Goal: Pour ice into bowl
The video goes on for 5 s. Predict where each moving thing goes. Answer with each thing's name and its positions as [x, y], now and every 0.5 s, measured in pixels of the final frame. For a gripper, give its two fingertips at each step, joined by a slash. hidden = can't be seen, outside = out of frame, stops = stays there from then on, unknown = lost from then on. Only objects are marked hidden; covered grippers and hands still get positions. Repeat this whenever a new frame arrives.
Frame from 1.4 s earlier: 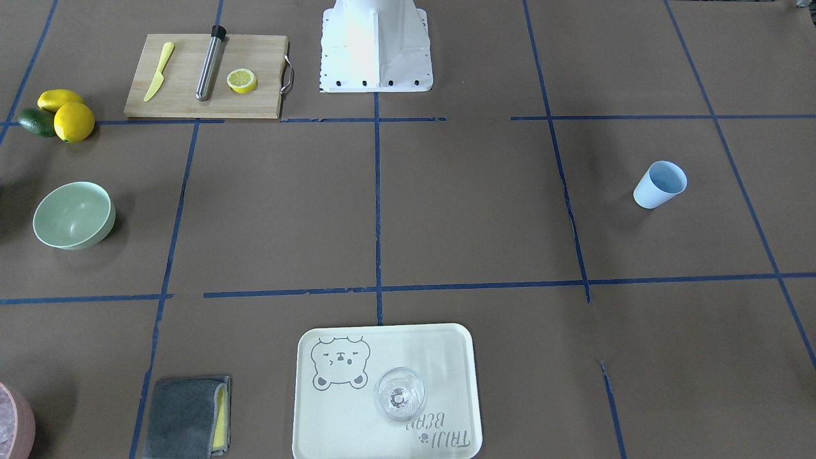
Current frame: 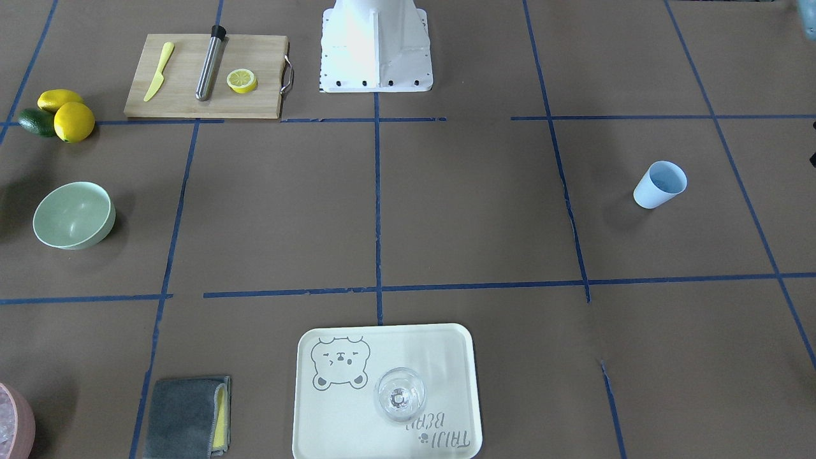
green bowl: [74, 215] [74, 215] [74, 215] [74, 215] [72, 204] [101, 197] [153, 195] [231, 182] [309, 169] [364, 159] [373, 156]
robot's left gripper: outside outside/[765, 154] outside/[759, 152] outside/[758, 153] [809, 168]/[746, 158] [773, 163]/[717, 155] [734, 146]/[686, 140] [688, 151]/[648, 151] [680, 156]/[642, 159] [686, 171]/[647, 175] [694, 186]/[654, 192]
robot's right gripper: outside [38, 222]/outside [71, 213]/[30, 216] [68, 212]/[42, 214] [61, 206]/[58, 206] [67, 198]/[64, 199] [141, 203]/[139, 203] [248, 190]/[246, 189] [324, 169]/[321, 169] [340, 161]/[337, 161] [353, 157]/[351, 157]

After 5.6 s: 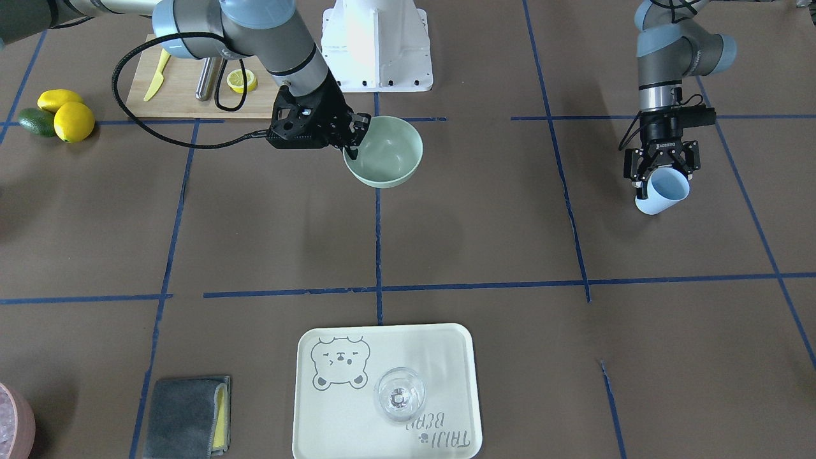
green bowl: [384, 152] [386, 152] [398, 155] [438, 169] [458, 177] [461, 182] stops
light blue cup: [663, 190] [666, 191] [668, 189] [667, 180] [654, 178] [630, 183] [592, 183] [515, 168] [512, 162] stops
robot's left gripper: [684, 193]/[645, 199] [678, 199]/[645, 204] [681, 198]/[651, 202] [679, 188]/[647, 190] [683, 189]/[648, 191] [674, 193]/[636, 195] [614, 197]/[576, 201] [539, 180]/[507, 188] [534, 169]/[507, 180] [525, 164]/[508, 176] [520, 166]/[515, 176]
robot's right gripper: [355, 156]/[352, 156] [355, 156]/[352, 156] [366, 158]/[364, 158] [422, 176]/[420, 176] [435, 185]/[432, 185] [455, 182]/[423, 183] [407, 172]/[362, 174] [366, 172]/[321, 176] stops

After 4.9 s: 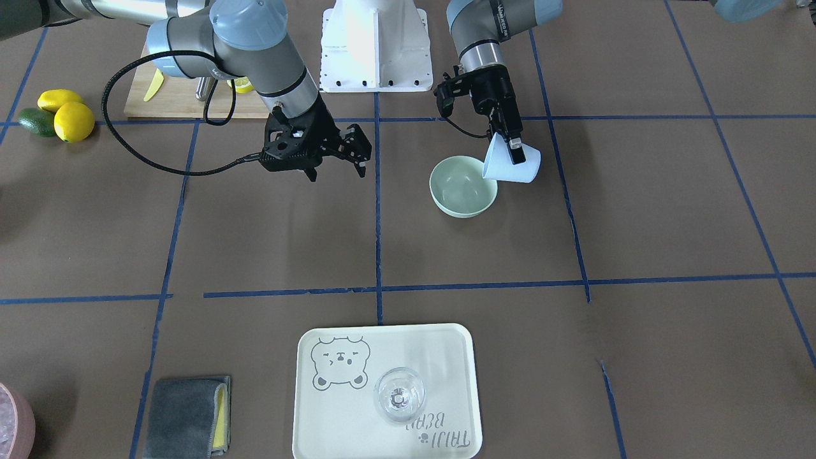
light blue cup: [511, 159] [513, 161] [515, 163] [515, 161] [514, 157] [514, 154] [545, 155] [584, 158] [623, 162] [660, 166] [697, 170]
robot's left gripper: [520, 165]/[513, 176] [517, 168]/[520, 175] [516, 169]/[526, 174] [516, 170]/[528, 174] [513, 168]/[525, 173] [517, 160]/[522, 166] [532, 166]/[519, 170] [592, 171]/[564, 174] [659, 177]/[621, 178] [690, 181]/[653, 182] [723, 183]/[685, 185]
robot's right gripper: [362, 174]/[318, 178] [362, 174]/[318, 179] [364, 173]/[319, 177] [365, 173]/[320, 177] [365, 172]/[320, 176] [367, 170]/[323, 174] [371, 168]/[327, 173] [373, 168]/[328, 173] [402, 174]/[358, 177] [439, 191]/[395, 191] [451, 192]/[410, 191]

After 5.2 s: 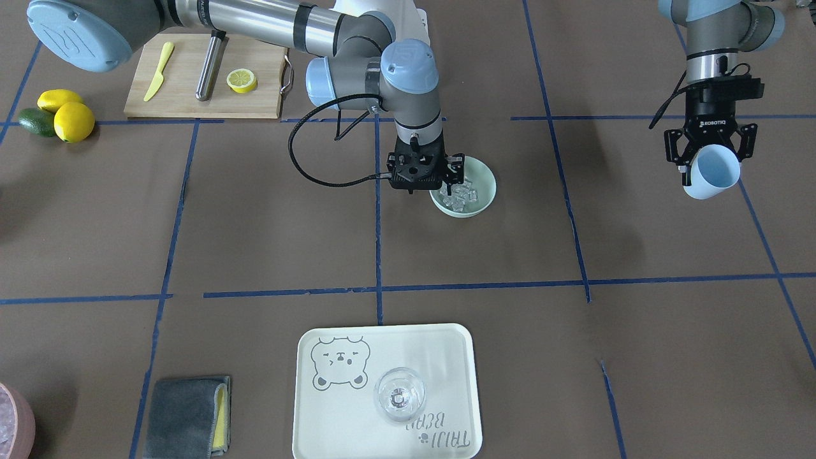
green bowl: [462, 186] [452, 186] [442, 185] [428, 185] [376, 182] [324, 179] [281, 176] [246, 173] [196, 165] [131, 183] [89, 193]
light blue cup: [711, 172] [711, 175] [711, 178] [710, 182] [698, 186] [687, 191] [680, 195] stops
clear ice cubes: [458, 194] [449, 194] [441, 195] [428, 195] [378, 191] [329, 188] [288, 185] [254, 182] [206, 173] [143, 189] [102, 198]
robot's left gripper: [730, 184]/[691, 186] [733, 188]/[695, 190] [730, 191]/[696, 194] [712, 195]/[683, 197] [699, 201]/[669, 205] [694, 203]/[664, 207] [699, 199]/[659, 205] [703, 194]/[662, 199] [734, 176]/[686, 181] [779, 170]/[720, 175] [790, 169]/[729, 175]
robot's right gripper: [448, 191]/[414, 190] [436, 189]/[433, 189] [428, 188]/[426, 188] [363, 190]/[361, 190] [303, 185]/[301, 185] [276, 183]/[274, 183] [252, 182]/[250, 182] [220, 177]/[217, 177] [175, 169]/[173, 170] [106, 190]/[104, 190] [60, 200]/[57, 200]

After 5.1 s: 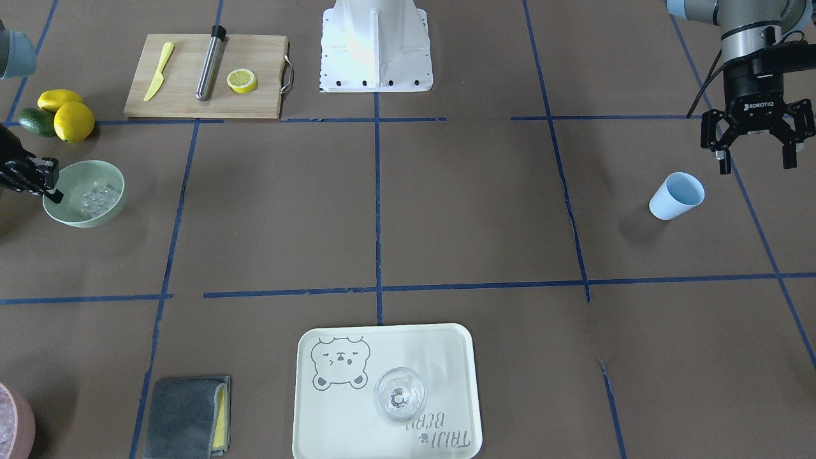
robot's left gripper: [790, 169]/[729, 175] [785, 173]/[726, 175] outside/[756, 174] outside/[783, 177] outside/[789, 162] outside/[793, 141] outside/[802, 140] outside outside outside outside
robot's right gripper: [58, 200]/[56, 201] [50, 201]/[21, 204] outside outside outside outside outside outside stops

